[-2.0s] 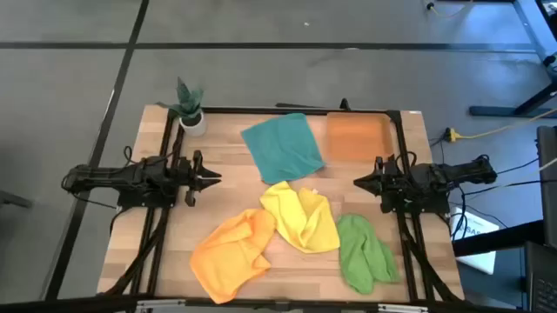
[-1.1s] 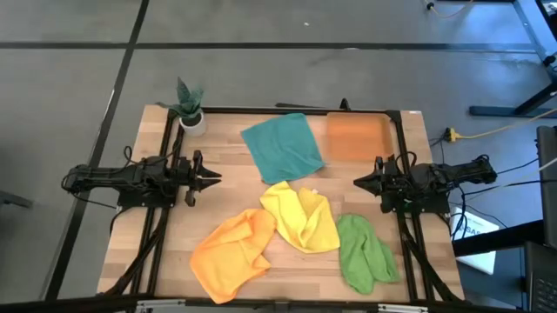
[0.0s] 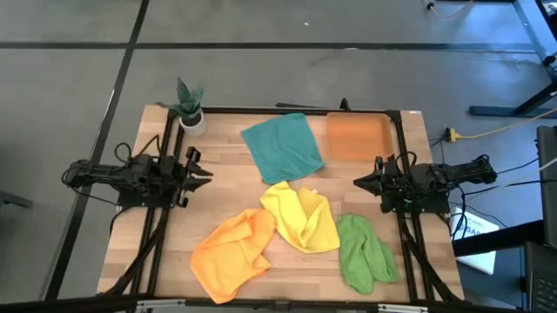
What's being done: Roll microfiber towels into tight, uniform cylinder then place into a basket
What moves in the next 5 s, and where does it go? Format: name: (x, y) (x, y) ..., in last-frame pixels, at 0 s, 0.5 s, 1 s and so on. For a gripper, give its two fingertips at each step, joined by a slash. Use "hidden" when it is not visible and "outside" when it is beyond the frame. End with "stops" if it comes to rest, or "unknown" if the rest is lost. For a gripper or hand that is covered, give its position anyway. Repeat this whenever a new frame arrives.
robot's left gripper: (213, 175)/(212, 179) (221, 181)/(220, 185) (227, 199)/(227, 203) (226, 207)/(226, 211) (232, 210)/(232, 213) (240, 226)/(240, 228) (242, 222)/(242, 226) stops
robot's right gripper: (353, 184)/(353, 183) (353, 184)/(353, 182) (359, 196)/(359, 196) (354, 198)/(354, 198) (348, 200)/(348, 199) (343, 210)/(343, 210) stops

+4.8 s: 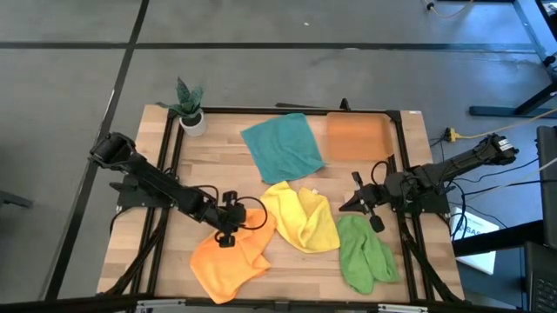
robot's left gripper: (245, 221)/(245, 225) (245, 221)/(245, 226) (244, 225)/(244, 226) (250, 227)/(250, 227) (249, 221)/(249, 221) (236, 204)/(236, 204) (234, 202)/(234, 202) (234, 206)/(235, 208) (232, 212)/(232, 212) (229, 205)/(229, 205) (229, 206)/(229, 206)

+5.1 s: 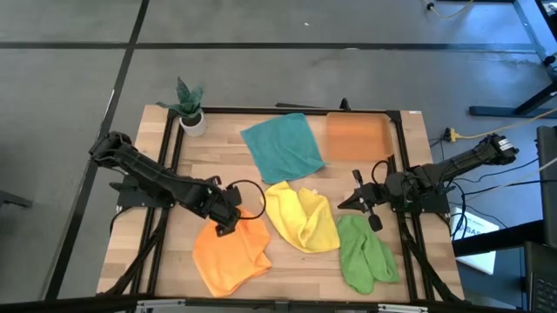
robot's left gripper: (229, 212)/(229, 212) (227, 220)/(227, 220) (228, 217)/(228, 217) (229, 216)/(229, 216) (230, 216)/(230, 216) (230, 214)/(230, 214) (223, 204)/(223, 204) stops
robot's right gripper: (338, 209)/(338, 208) (337, 209)/(337, 209) (314, 216)/(314, 215) (278, 235)/(278, 235) (250, 229)/(250, 228) (251, 222)/(251, 222) (252, 223)/(252, 223) (259, 235)/(259, 233) (260, 236)/(258, 231) stops

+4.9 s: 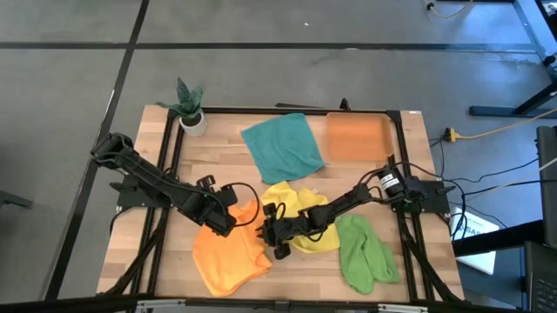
orange microfiber towel: (231, 247) (231, 246) (232, 244) (234, 241) (237, 234) (250, 206) (259, 181) (257, 171) (257, 169) (264, 192) (265, 201)
robot's left gripper: (225, 202)/(225, 202) (225, 203)/(225, 203) (225, 204)/(225, 204) (224, 203)/(224, 203) (226, 191)/(226, 191) (224, 172)/(224, 172) (211, 142)/(211, 142) (201, 123)/(201, 123) (219, 175)/(219, 175) (222, 211)/(222, 211) (229, 246)/(229, 246)
robot's right gripper: (258, 236)/(256, 231) (257, 227)/(256, 222) (257, 224)/(256, 224) (257, 216)/(257, 216) (270, 194)/(270, 194) (280, 173)/(280, 173) (288, 140)/(288, 140) (285, 120)/(285, 120) (288, 170)/(288, 170) (305, 215)/(305, 215) (315, 233)/(315, 233)

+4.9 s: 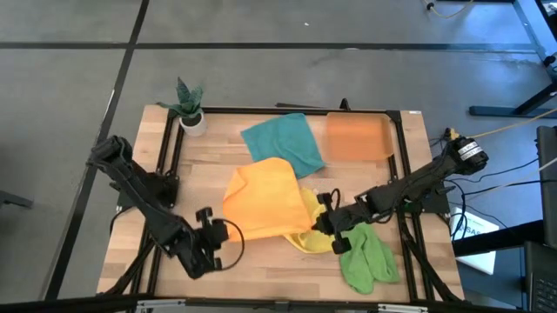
orange microfiber towel: (265, 202) (265, 198) (265, 194) (265, 191) (265, 187) (265, 186) (265, 187) (265, 187) (265, 187) stops
robot's left gripper: (227, 241)/(227, 241) (233, 236)/(233, 236) (228, 215)/(228, 215) (232, 204)/(232, 204) (220, 193)/(220, 193) (218, 188)/(218, 188) (219, 190)/(219, 190) (218, 186)/(221, 188) (226, 194)/(229, 197) (238, 208)/(240, 211) (234, 205)/(236, 209)
robot's right gripper: (313, 230)/(313, 230) (310, 220)/(310, 220) (303, 192)/(303, 192) (297, 173)/(297, 173) (293, 160)/(293, 160) (292, 158)/(292, 158) (291, 157)/(292, 155) (290, 159)/(291, 151) (288, 182)/(286, 174) (301, 207)/(298, 199) (307, 229)/(303, 222)

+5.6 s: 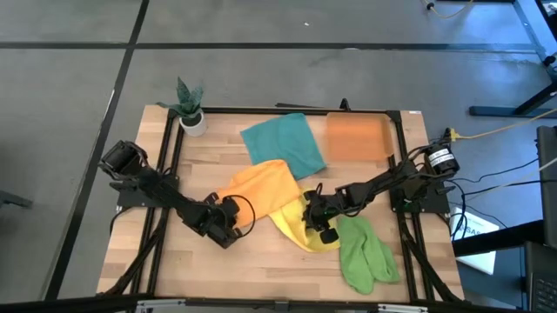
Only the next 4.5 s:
orange microfiber towel: (259, 191) (256, 199) (254, 199) (253, 199) (253, 200) (253, 200) (253, 201) (253, 203) (253, 208) (253, 211)
yellow microfiber towel: (302, 217) (304, 206) (307, 190) (306, 181) (303, 197) (301, 205) (302, 209) (304, 207) (304, 199) (302, 184)
robot's left gripper: (233, 216)/(235, 220) (237, 230)/(239, 233) (238, 231)/(240, 235) (239, 232)/(241, 235) (240, 234)/(242, 237) (237, 239)/(238, 243) (237, 239)/(239, 242) (238, 239)/(239, 242) (246, 250)/(247, 253) (248, 251)/(249, 255)
robot's right gripper: (307, 227)/(304, 219) (305, 213)/(303, 205) (304, 189)/(305, 181) (300, 181)/(301, 173) (297, 196)/(297, 187) (309, 200)/(310, 192) (307, 225)/(305, 217) (307, 227)/(307, 227) (310, 208)/(310, 208) (313, 183)/(313, 183)

